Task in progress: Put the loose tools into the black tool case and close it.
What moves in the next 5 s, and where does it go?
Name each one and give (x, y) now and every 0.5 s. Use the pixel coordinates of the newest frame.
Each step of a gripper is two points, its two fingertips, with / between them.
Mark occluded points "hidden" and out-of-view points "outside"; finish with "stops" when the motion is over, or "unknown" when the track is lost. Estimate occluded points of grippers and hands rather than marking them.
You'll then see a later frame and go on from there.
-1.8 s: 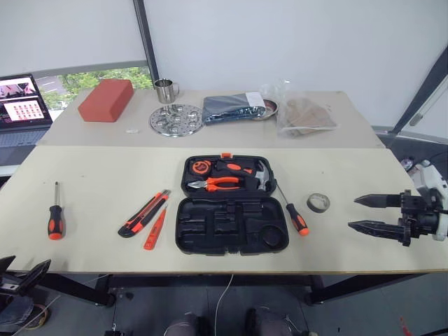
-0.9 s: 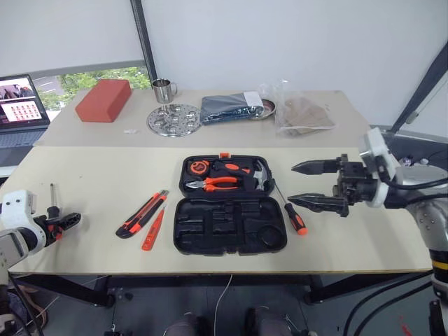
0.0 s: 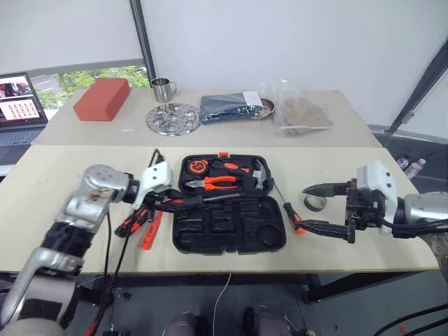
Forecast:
black and orange Phillips screwdriver: (199, 202) (213, 201) (218, 202) stops
black and orange flathead screwdriver: (293, 211) (293, 211) (293, 211) (293, 211) (293, 211) (293, 211) (294, 210) (296, 202) (297, 194) (272, 195) (245, 204)
left gripper: (189, 198)/(188, 209) (201, 197)/(200, 206) (209, 195)/(205, 206) (215, 198)/(212, 205) (220, 199)/(218, 204) (223, 198)/(221, 202) (224, 196)/(221, 202) (217, 191)/(215, 206) (211, 186)/(209, 210) (202, 187)/(199, 216) (195, 191)/(192, 220)
right gripper: (302, 191)/(295, 223) (308, 184)/(295, 214) (310, 182)/(296, 210) (309, 184)/(295, 212) (308, 185)/(294, 213) (308, 186)/(293, 214) (309, 190)/(294, 215) (309, 195)/(296, 212) (310, 201)/(297, 209) (284, 199)/(278, 210) (258, 198)/(258, 214)

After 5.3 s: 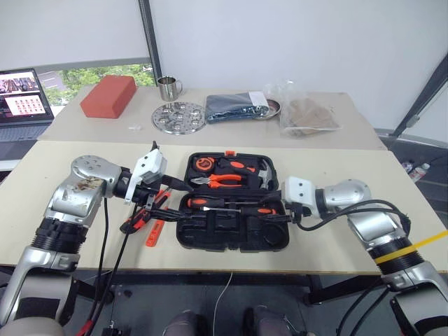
black and orange Phillips screwdriver: (221, 203) (221, 203) (221, 203) (221, 203) (220, 203) (213, 203) (212, 201) (216, 201) stops
orange and black utility knife: (144, 213) (144, 213) (144, 213) (144, 213) (144, 213) (144, 213) (147, 213) (151, 212) (155, 211) stops
left gripper: (194, 190)/(191, 218) (193, 190)/(190, 218) (173, 196)/(175, 221) (107, 220)/(129, 234) (144, 211)/(169, 223) (155, 213)/(181, 224) (148, 212)/(174, 219) (143, 213)/(167, 220) (143, 213)/(162, 218) (155, 213)/(176, 221) (155, 213)/(175, 218)
right gripper: (259, 201)/(258, 218) (249, 203)/(248, 216) (239, 202)/(238, 209) (245, 182)/(238, 205) (248, 185)/(236, 213) (256, 187)/(242, 213) (260, 191)/(246, 217) (259, 191)/(245, 216) (260, 193)/(246, 219) (260, 196)/(246, 222) (262, 196)/(249, 222)

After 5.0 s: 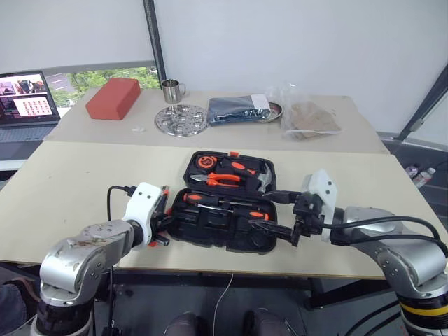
orange voltage tester pen: (161, 226) (159, 225) (160, 225) (163, 225) (165, 224) (164, 217) (173, 198) (193, 207) (206, 213) stops
orange and black utility knife: (158, 212) (156, 210) (158, 210) (157, 209) (151, 208) stops
left gripper: (155, 213)/(175, 218) (150, 208)/(167, 212) (151, 209)/(167, 212) (156, 215)/(174, 219) (157, 217)/(176, 222) (161, 212)/(170, 216) (174, 193)/(177, 201) (196, 203)/(196, 209) (210, 208)/(206, 217) (211, 206)/(206, 217) (213, 207)/(211, 210)
right gripper: (262, 196)/(249, 222) (262, 197)/(249, 222) (262, 197)/(249, 223) (262, 197)/(249, 222) (262, 196)/(249, 221) (262, 197)/(249, 224) (262, 208)/(253, 239) (264, 208)/(252, 238) (264, 207)/(250, 236) stops

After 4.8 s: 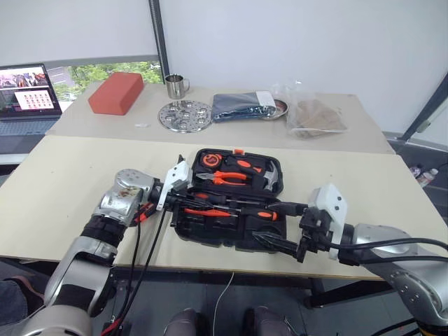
orange and black utility knife: (148, 207) (148, 207) (148, 207) (150, 207) (143, 197) (164, 192) (209, 223) (217, 231) stops
left gripper: (214, 205)/(211, 208) (212, 209)/(210, 213) (155, 194)/(162, 207) (128, 197)/(143, 218) (131, 195)/(141, 207) (157, 189)/(160, 202) (200, 215)/(194, 230) (213, 213)/(206, 232) (212, 222)/(208, 232) (216, 212)/(212, 225) (222, 193)/(217, 218)
right gripper: (265, 207)/(252, 234) (267, 205)/(253, 231) (257, 200)/(245, 227) (247, 202)/(240, 233) (250, 208)/(242, 239) (260, 214)/(249, 244) (268, 221)/(256, 250) (272, 221)/(258, 248) (273, 219)/(259, 246) (318, 215)/(297, 235) (332, 209)/(314, 220)

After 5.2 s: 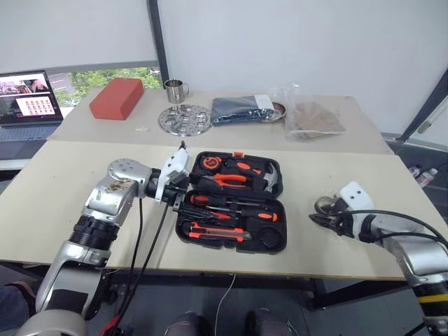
black and orange Phillips screwdriver: (221, 201) (221, 201) (221, 201) (222, 201) (222, 206) (219, 219) (219, 219) (219, 218) (222, 207) (229, 191) hidden
black and orange flathead screwdriver: (244, 212) (244, 212) (244, 212) (245, 212) (247, 218) (246, 230) (246, 230) (246, 228) (248, 217) (252, 200) hidden
orange voltage tester pen: (209, 213) (209, 213) (209, 213) (210, 214) (210, 220) (206, 234) (206, 234) (207, 233) (210, 221) (217, 204) hidden
orange and black utility knife: (218, 232) (218, 232) (218, 232) (218, 232) (218, 239) (216, 255) (216, 255) (217, 253) (221, 239) (227, 221) hidden
roll of electrical tape: (324, 206) (303, 218) (274, 234) (271, 238) (273, 244) (274, 259) (274, 259) (274, 256) (276, 240) (279, 221) hidden
black tool case: (233, 202) (233, 202) (233, 202) (234, 203) (234, 208) (232, 221) (232, 221) (233, 218) (236, 202) (244, 183) (249, 193)
left gripper: (223, 189)/(218, 218) (218, 197)/(211, 226) (214, 199)/(207, 228) (203, 197)/(199, 214) (182, 208)/(181, 211) (179, 224)/(177, 228) (206, 187)/(206, 191) (202, 182)/(202, 186) (191, 170)/(191, 174) (194, 159)/(194, 162) (199, 172)/(198, 175)
right gripper: (323, 207)/(309, 216) (299, 220)/(292, 225) (276, 227)/(271, 235) (286, 209)/(284, 217) (288, 219)/(287, 222) (286, 234)/(286, 238) (276, 190)/(276, 194) (274, 186)/(274, 190) (284, 174)/(284, 178) (292, 165)/(290, 169) (291, 189)/(289, 192)

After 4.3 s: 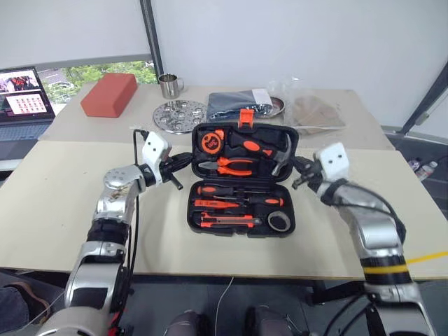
black tool case: (243, 179) (247, 189) (251, 199) (260, 209) (260, 209) (262, 210) (263, 210) (255, 206) (251, 205) (247, 203) (245, 202)
left gripper: (193, 155)/(193, 158) (197, 167)/(197, 171) (201, 180)/(201, 184) (209, 200)/(208, 204) (243, 200)/(242, 202) (245, 203)/(244, 206) (251, 205)/(249, 208) (254, 205)/(252, 208) (253, 204)/(251, 207) (250, 202)/(248, 206) (250, 202)/(248, 205)
right gripper: (293, 158)/(290, 161) (291, 181)/(289, 184) (290, 205)/(288, 208) (296, 220)/(295, 223) (286, 217)/(285, 220) (293, 234)/(292, 237) (284, 236)/(283, 239) (276, 205)/(274, 208) (290, 216)/(289, 219) (281, 218)/(279, 221) (275, 217)/(274, 219)

